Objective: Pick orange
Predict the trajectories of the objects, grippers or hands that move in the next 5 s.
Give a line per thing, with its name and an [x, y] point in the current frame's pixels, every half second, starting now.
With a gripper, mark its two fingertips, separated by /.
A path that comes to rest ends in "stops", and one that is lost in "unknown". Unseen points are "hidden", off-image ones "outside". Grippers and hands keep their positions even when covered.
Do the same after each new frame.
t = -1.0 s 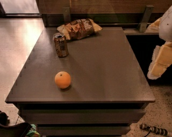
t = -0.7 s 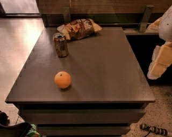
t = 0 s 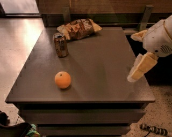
robot gripper: [131, 37]/[130, 80] [118, 41]/[116, 82] [105, 42]/[104, 84] [97, 43]/[96, 85] [88, 44]/[87, 86] [78, 48]/[78, 89] [69, 53]/[70, 93] [63, 60]/[65, 94] [53, 73]/[55, 91] [53, 73]/[55, 90] [53, 73]/[55, 89]

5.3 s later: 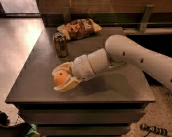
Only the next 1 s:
orange: [62, 78] [69, 72] [80, 62]
robot gripper: [53, 74]/[55, 89] [60, 67]/[61, 83] [69, 55]/[71, 74]

